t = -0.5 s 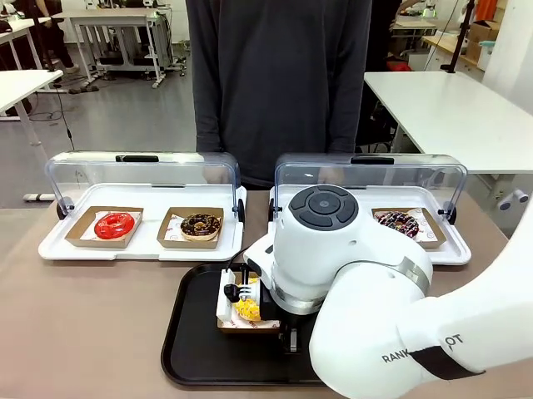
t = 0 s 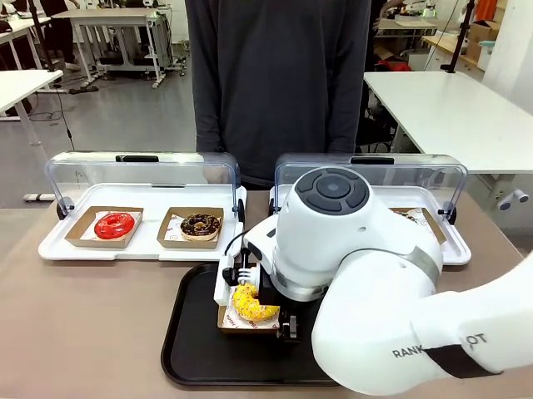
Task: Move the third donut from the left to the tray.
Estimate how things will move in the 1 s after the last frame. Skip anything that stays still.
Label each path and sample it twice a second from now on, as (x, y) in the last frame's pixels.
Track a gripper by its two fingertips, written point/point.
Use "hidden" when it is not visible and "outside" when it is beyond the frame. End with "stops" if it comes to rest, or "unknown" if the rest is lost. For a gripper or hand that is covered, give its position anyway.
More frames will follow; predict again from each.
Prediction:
robot's right gripper: (282, 295)/(281, 342) (288, 284)/(285, 333) (288, 286)/(285, 335)

